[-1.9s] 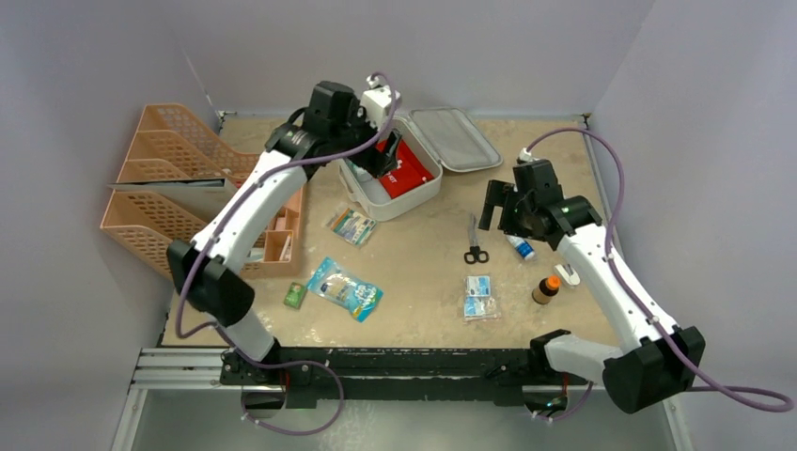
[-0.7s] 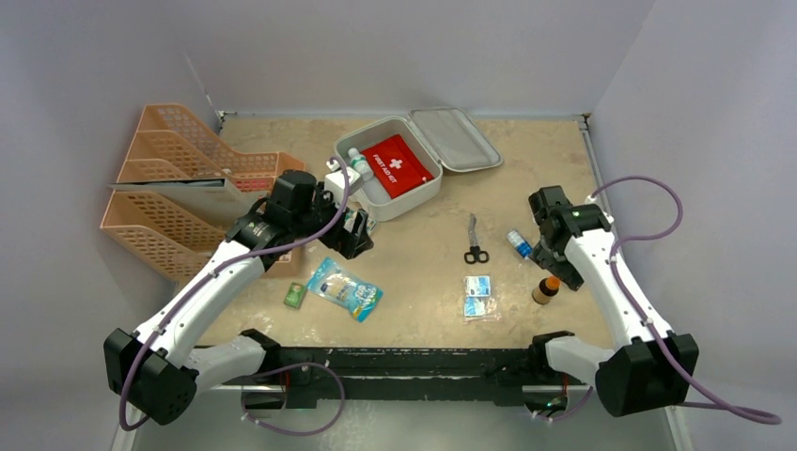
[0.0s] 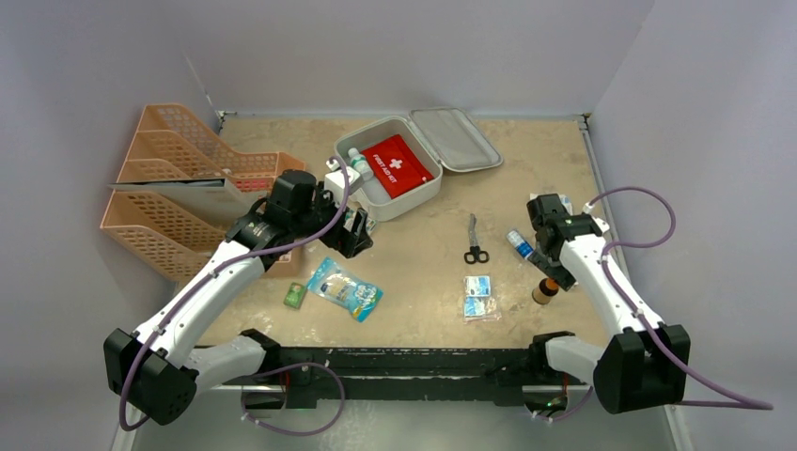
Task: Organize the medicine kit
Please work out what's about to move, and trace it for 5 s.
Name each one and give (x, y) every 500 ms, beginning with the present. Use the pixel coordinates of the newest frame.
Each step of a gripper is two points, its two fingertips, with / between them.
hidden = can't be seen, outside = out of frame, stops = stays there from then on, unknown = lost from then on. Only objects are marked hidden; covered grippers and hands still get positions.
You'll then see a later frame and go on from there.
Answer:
brown bottle with orange cap: (545, 290) (543, 288) (547, 253) (472, 232) (415, 230) (409, 221) (403, 204) (395, 186) (393, 176) stops
robot's left gripper: (348, 223)/(372, 242) (346, 222)/(370, 241) (345, 220)/(368, 238) (371, 223)/(387, 243) (395, 231)/(401, 250) (399, 236)/(402, 244) (397, 222)/(402, 230) (395, 206)/(403, 212) (395, 201)/(404, 206) (370, 212)/(391, 224) (340, 214)/(367, 234)
robot's right gripper: (546, 269)/(565, 285) (552, 276)/(557, 281) (555, 242)/(564, 247) (478, 215)/(485, 216) (424, 214)/(428, 213) (415, 207)/(418, 206) (412, 186)/(422, 191) (391, 172)/(400, 178) (385, 172)/(392, 177) (378, 173)/(387, 178) (377, 164)/(390, 165)

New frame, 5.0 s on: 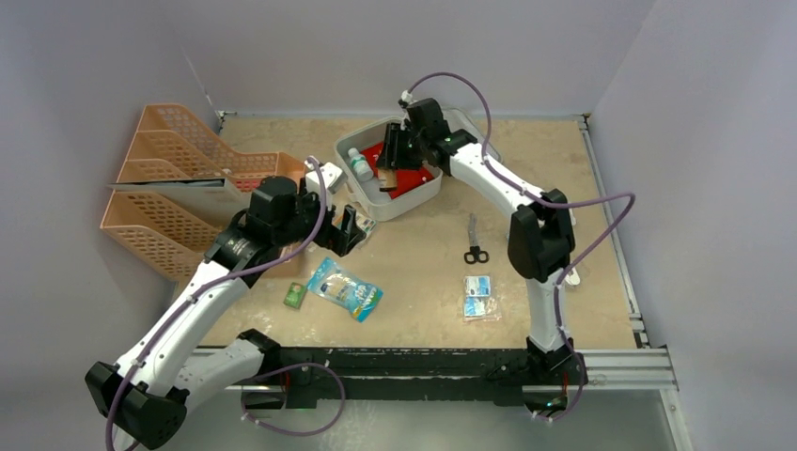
brown bottle with orange cap: (387, 176) (385, 186) (381, 189) (377, 189) stops
robot's left gripper: (337, 214)/(365, 234) (328, 213)/(359, 232) (328, 213)/(358, 233) (328, 213)/(358, 233) (323, 214)/(356, 233) (320, 218)/(355, 235) stops
robot's right gripper: (378, 165)/(391, 166) (376, 180)/(389, 180) (368, 185)/(383, 185) (364, 174)/(377, 175) (369, 169)/(390, 169) (418, 191)/(453, 191) (463, 248)/(483, 246) (491, 247)/(510, 247) (499, 232)/(519, 229) (509, 240)/(524, 236) (514, 236)/(523, 234)

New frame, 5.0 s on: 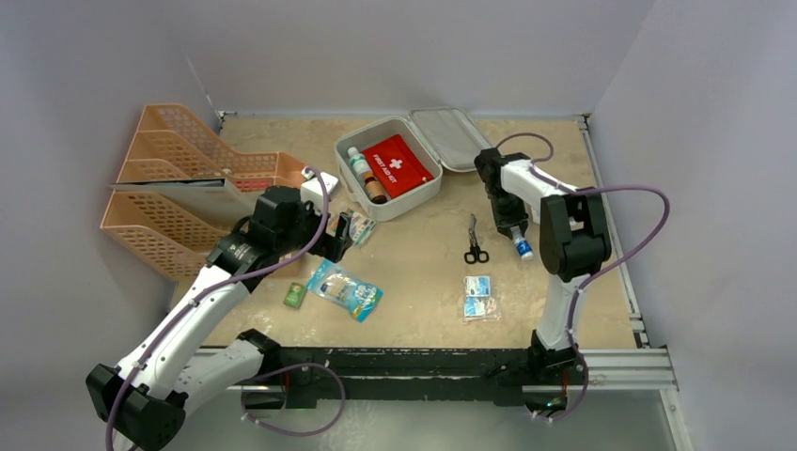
small white bottle with blue label: (522, 243) (491, 221) (419, 193) (394, 188) (398, 178) (401, 181) (413, 182) (418, 172) (417, 177) hidden hidden
robot's left gripper: (319, 224)/(352, 241) (319, 224)/(352, 241) (321, 224)/(352, 240) (360, 179)/(386, 188) (393, 183)/(406, 190) (397, 187)/(403, 191) (404, 192)/(408, 197) (412, 177)/(416, 182) (411, 182)/(415, 187) stops
robot's right gripper: (514, 236)/(523, 234) (489, 213)/(497, 214) (423, 182)/(428, 185) (399, 176)/(402, 181) (402, 171)/(404, 176) (403, 174)/(405, 180) (427, 179)/(438, 198) (465, 194)/(485, 207) (466, 200)/(490, 211) stops

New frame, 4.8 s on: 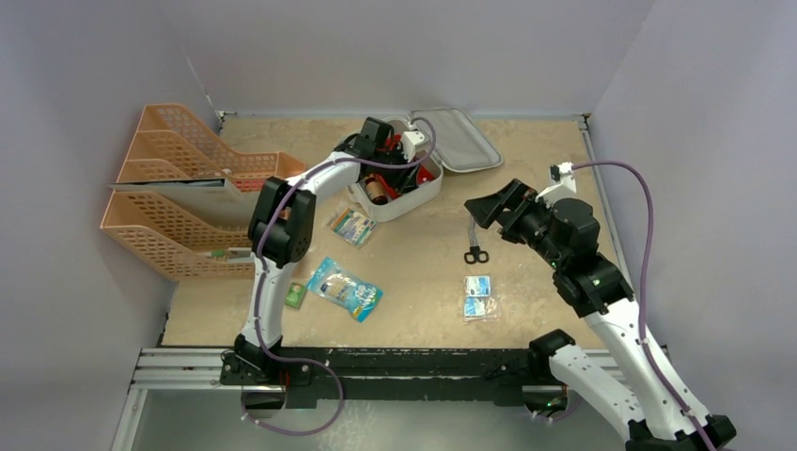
robot's left gripper: (412, 181)/(419, 190) (406, 163)/(418, 174) (350, 193)/(373, 206) (292, 259)/(325, 249) (278, 296)/(298, 270) (282, 299)/(298, 271) (289, 305)/(303, 278) (291, 305)/(306, 278) (287, 307)/(301, 281) (284, 306)/(299, 280) (272, 253)/(294, 226)
robot's right gripper: (468, 202)/(494, 212) (457, 207)/(483, 216) (447, 218)/(473, 226) (445, 222)/(472, 230) (445, 221)/(472, 230) (447, 221)/(474, 229) (448, 222)/(475, 229) (448, 222)/(475, 229) (449, 222)/(476, 229) (449, 222)/(476, 229) (430, 233)/(458, 236)

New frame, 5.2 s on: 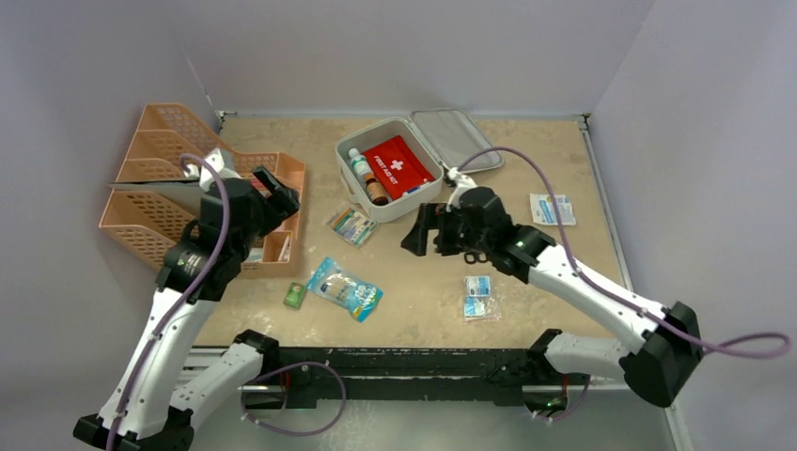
robot's left gripper: (267, 211)/(295, 192) (240, 162)/(277, 154) (214, 164)/(255, 158) (212, 166)/(252, 160) (211, 167)/(252, 161) (212, 168)/(253, 161) (213, 168)/(254, 162) (213, 171)/(254, 165) (214, 173)/(255, 168) (265, 176)/(301, 175) (300, 193)/(331, 197)
robot's right gripper: (403, 244)/(432, 241) (325, 283)/(351, 259) (288, 313)/(307, 281) (285, 313)/(301, 280) (288, 316)/(303, 284) (289, 314)/(302, 285) (287, 309)/(298, 286) (290, 307)/(299, 288) (293, 296)/(303, 277) (342, 228)/(358, 216) (371, 198)/(389, 189)

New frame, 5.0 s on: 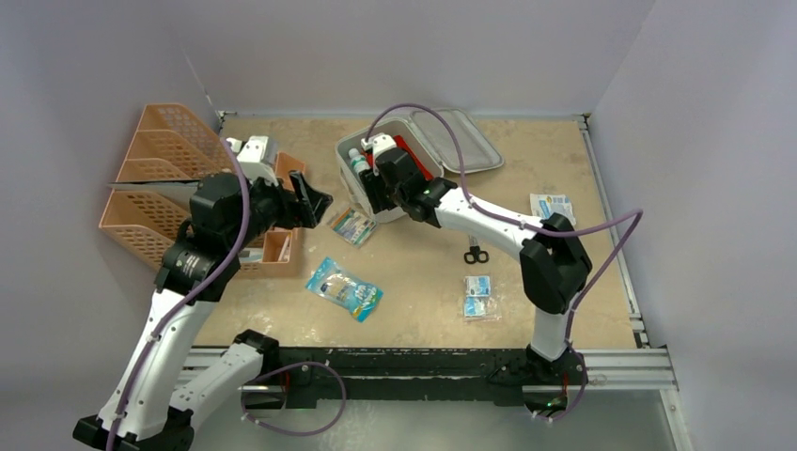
robot's left gripper: (301, 193)/(331, 197) (299, 215)/(329, 223) (305, 218)/(334, 230) (304, 217)/(334, 229) (307, 220)/(336, 231) (307, 221)/(336, 233) stops
robot's right gripper: (371, 198)/(389, 189) (385, 194)/(401, 186) (392, 198)/(409, 189) (391, 199)/(413, 187) (390, 189)/(408, 180) (390, 184)/(403, 177) (400, 187)/(407, 184) (400, 186)/(406, 183) (396, 182)/(402, 180) (397, 188)/(404, 185) (404, 184)/(421, 179)

